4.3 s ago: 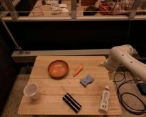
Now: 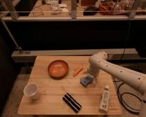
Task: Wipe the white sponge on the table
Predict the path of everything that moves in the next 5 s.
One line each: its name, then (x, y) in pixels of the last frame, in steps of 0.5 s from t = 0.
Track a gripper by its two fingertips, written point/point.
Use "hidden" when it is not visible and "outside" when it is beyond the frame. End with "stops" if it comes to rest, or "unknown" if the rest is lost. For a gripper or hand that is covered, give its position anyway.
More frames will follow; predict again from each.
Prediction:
robot's right gripper: (97, 83)/(84, 75) (96, 83)/(84, 76) (96, 84)/(83, 77) (96, 85)/(83, 77) (95, 85)/(82, 78) (95, 85)/(82, 78) (95, 86)/(82, 79) (95, 86)/(82, 79) (95, 86)/(81, 79) (95, 86)/(81, 80) (94, 84)/(81, 78)

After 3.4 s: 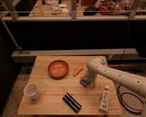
blue-grey sponge: (87, 81) (87, 81) (87, 81) (87, 81) (87, 81) (86, 81) (84, 82) (83, 83) (85, 86) (88, 89) (90, 91)
robot's right gripper: (95, 86)/(82, 79) (95, 86)/(81, 79) (95, 86)/(81, 80) (94, 85)/(81, 78) (94, 84)/(81, 78) (91, 83)/(84, 79) (91, 83)/(84, 79) (88, 84)/(81, 80) (86, 88)/(78, 85) (94, 94)/(83, 90) (97, 95)/(87, 90)

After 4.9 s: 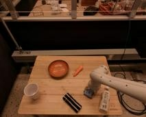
blue-grey sponge: (90, 92) (93, 86) (94, 79) (91, 74) (85, 79) (84, 86) (91, 90) (97, 87) (94, 81) (89, 81) (90, 87)
robot's right gripper: (97, 95)/(87, 90) (99, 93)/(88, 88) (101, 81)/(92, 76) (97, 75)/(88, 71) (89, 80)/(80, 76) (90, 87)/(80, 84) (97, 93)/(86, 88) (104, 90)/(94, 84) (100, 82)/(91, 77) (89, 81)/(80, 77) (83, 85)/(73, 83)

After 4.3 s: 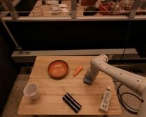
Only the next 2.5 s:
blue-grey sponge: (89, 79) (89, 85) (90, 91) (91, 94) (94, 87) (97, 81)
robot's right gripper: (94, 81)/(85, 76) (84, 84)/(74, 81) (86, 89)/(76, 87) (99, 97)/(88, 93) (104, 93)/(94, 88) (101, 82)/(91, 78)

